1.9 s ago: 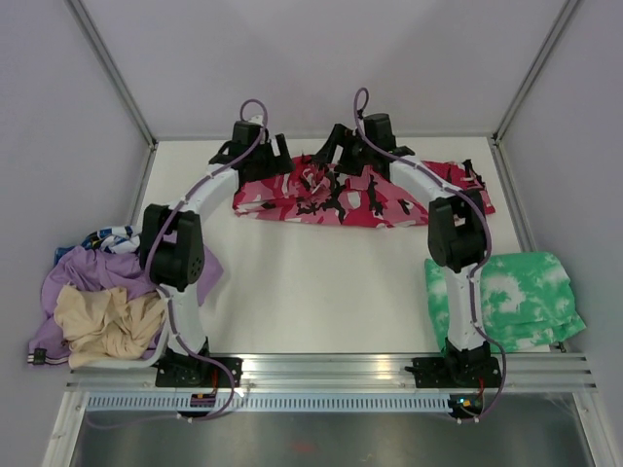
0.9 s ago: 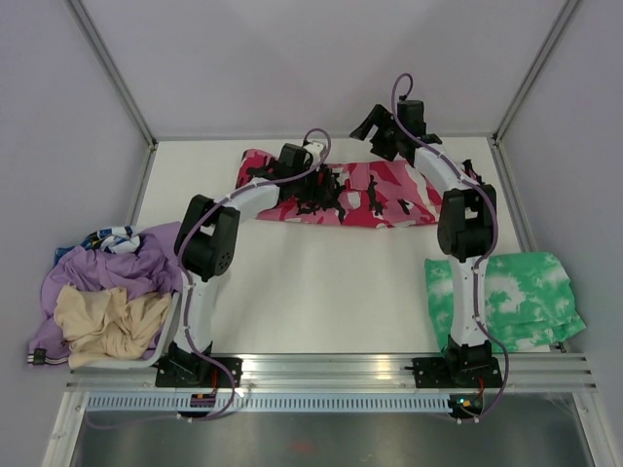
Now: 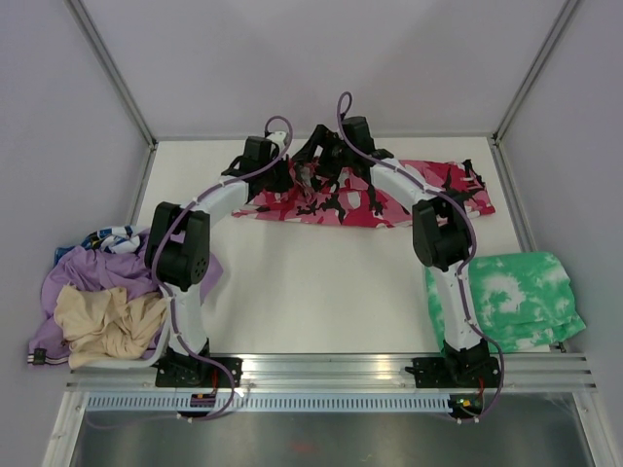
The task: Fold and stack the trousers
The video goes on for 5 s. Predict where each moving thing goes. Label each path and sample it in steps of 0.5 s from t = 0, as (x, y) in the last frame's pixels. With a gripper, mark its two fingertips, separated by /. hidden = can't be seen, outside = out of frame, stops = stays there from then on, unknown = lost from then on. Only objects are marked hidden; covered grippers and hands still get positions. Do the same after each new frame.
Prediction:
robot's left gripper: (292, 185)/(292, 185) (292, 187)/(292, 187) (291, 192)/(291, 192) (291, 191)/(291, 191) (290, 196)/(290, 196) (287, 197)/(305, 199) (294, 173)/(314, 175) (305, 194)/(323, 199) (306, 199)/(310, 200) (309, 187)/(309, 187) (313, 193)/(313, 193)
robot's right gripper: (294, 159)/(312, 171) (304, 145)/(320, 163) (302, 158)/(315, 180) (301, 162)/(315, 181) (303, 153)/(303, 153) (308, 149)/(313, 151) (331, 170)/(340, 176) (321, 174)/(331, 188) (318, 178)/(325, 187) (323, 164)/(323, 164) (335, 146)/(339, 149)

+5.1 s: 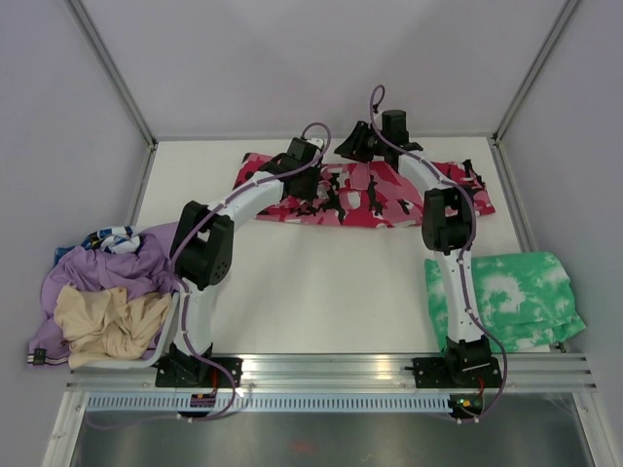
robot's left gripper: (314, 195)/(314, 195) (314, 201)/(314, 201) (314, 197)/(314, 197) (311, 195)/(311, 195) (314, 195)/(314, 195) (311, 182)/(311, 182) (314, 179)/(314, 179) (326, 192)/(327, 192) (326, 212)/(342, 217) (267, 183)/(288, 178) (275, 190)/(295, 192)
robot's right gripper: (334, 152)/(341, 155) (340, 186)/(354, 181) (328, 189)/(337, 181) (327, 194)/(334, 188) (327, 182)/(327, 182) (314, 159)/(314, 159) (310, 157)/(310, 157) (328, 152)/(328, 152) (340, 159)/(349, 156) (338, 143)/(358, 138) (325, 177)/(346, 176)

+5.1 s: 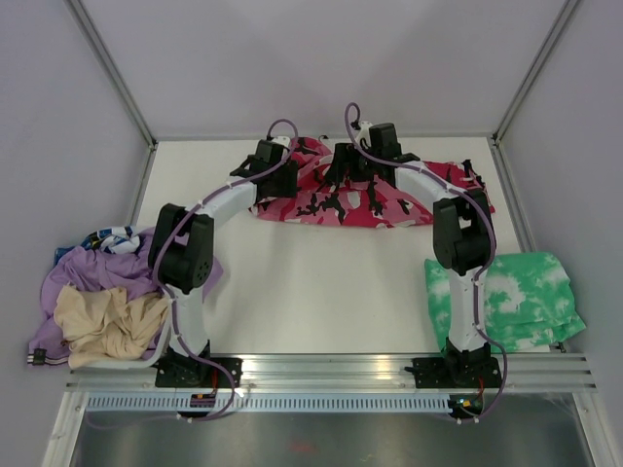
robot's left gripper: (274, 189)/(294, 191) (281, 191)/(288, 192) (281, 198)/(281, 198) (275, 197)/(275, 197) (268, 168)/(294, 172) (269, 151)/(291, 148) (282, 160)/(301, 158) (303, 159)/(303, 159) (326, 167)/(326, 167) (328, 193)/(336, 201) (309, 180)/(331, 191)
robot's right gripper: (326, 178)/(346, 177) (328, 180)/(342, 180) (339, 184)/(339, 184) (347, 215)/(350, 213) (347, 173)/(361, 168) (347, 172)/(364, 171) (350, 173)/(368, 174) (354, 173)/(371, 175) (367, 175)/(385, 181) (364, 171)/(380, 180) (349, 167)/(366, 175)

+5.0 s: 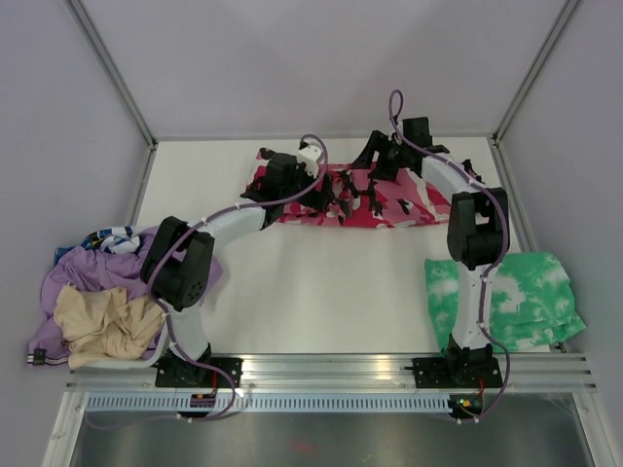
robot's left gripper: (311, 184)/(333, 196) (319, 171)/(319, 171) (343, 205)/(343, 205) (342, 211)/(342, 211) (341, 211)/(341, 211) (341, 204)/(341, 204) (337, 199)/(337, 199) (314, 183)/(324, 183) (240, 177)/(263, 164) (236, 197)/(258, 183) (247, 193)/(261, 181)
robot's right gripper: (351, 167)/(367, 176) (343, 178)/(354, 182) (351, 179)/(359, 182) (346, 186)/(360, 191) (343, 192)/(350, 195) (339, 175)/(339, 175) (338, 173)/(340, 173) (340, 155)/(360, 158) (382, 148)/(408, 151) (400, 162)/(427, 167) (399, 160)/(427, 166)

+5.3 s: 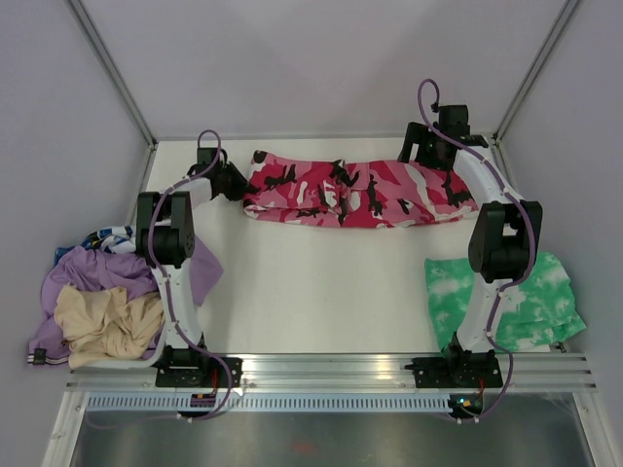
pink camouflage trousers: (361, 192) (343, 189) (307, 183) (287, 175) (263, 170) (277, 174) (297, 179) (309, 181) (316, 182) (321, 182) (321, 182)
robot's left gripper: (256, 192)/(257, 190) (231, 185)/(231, 185) (201, 157)/(201, 157) (192, 128)/(192, 128) (176, 106)/(176, 106) (245, 125)/(245, 125) (306, 145)/(306, 145) (341, 162)/(341, 162) (359, 168)/(359, 168) (355, 183)/(375, 182) (345, 166)/(364, 170)
robot's right gripper: (399, 160)/(426, 166) (380, 175)/(407, 178) (374, 172)/(401, 176) (363, 187)/(389, 189) (353, 176)/(378, 178) (395, 159)/(420, 168) (436, 167)/(458, 184) (441, 166)/(461, 183) (437, 169)/(456, 186) (391, 153)/(408, 168) (361, 151)/(379, 165)

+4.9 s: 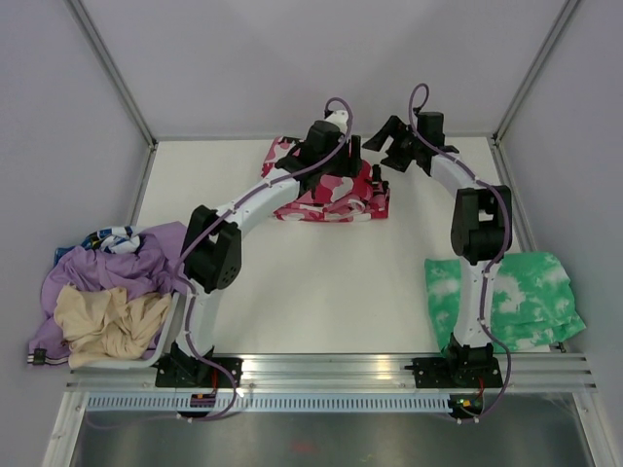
robot's left gripper: (343, 162)/(362, 166) (355, 184)/(374, 192) (349, 197)/(365, 204) (358, 201)/(358, 201) (365, 193)/(365, 193) (372, 194)/(372, 194) (366, 192)/(385, 198) (267, 171)/(286, 162) (267, 192)/(287, 185) (270, 195)/(289, 190) (288, 194)/(289, 194)
robot's right gripper: (365, 147)/(382, 161) (361, 163)/(378, 178) (355, 161)/(369, 176) (359, 170)/(360, 171) (357, 162)/(358, 163) (362, 169)/(364, 169) (364, 153)/(385, 156) (375, 164)/(397, 166) (373, 192)/(399, 195) (370, 190)/(390, 195) (379, 195)/(381, 196)

